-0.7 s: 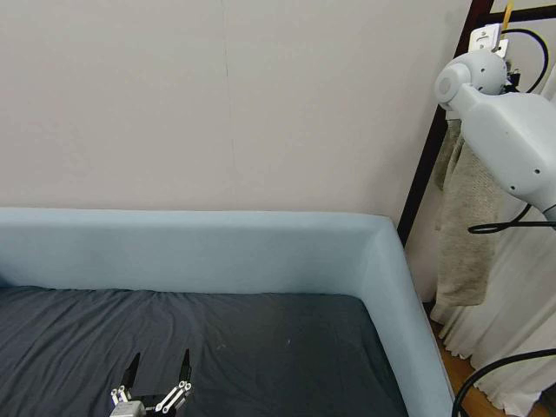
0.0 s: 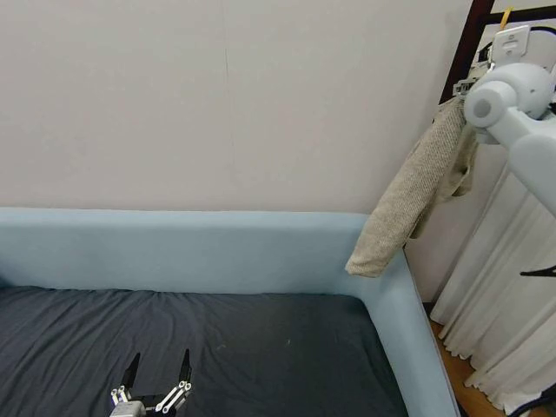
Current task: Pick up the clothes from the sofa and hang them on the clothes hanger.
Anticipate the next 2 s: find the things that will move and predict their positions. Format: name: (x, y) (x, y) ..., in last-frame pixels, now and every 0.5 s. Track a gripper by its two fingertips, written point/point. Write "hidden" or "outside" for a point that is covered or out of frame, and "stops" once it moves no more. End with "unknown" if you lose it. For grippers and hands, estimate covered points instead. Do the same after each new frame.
beige knit jacket on yellow hanger: (434, 156) (445, 156) (453, 156) stops
robot's right gripper: (526, 71)/(472, 80) (510, 80)/(456, 89) (483, 177)/(438, 183) (507, 293)/(457, 297) (499, 348)/(450, 350)

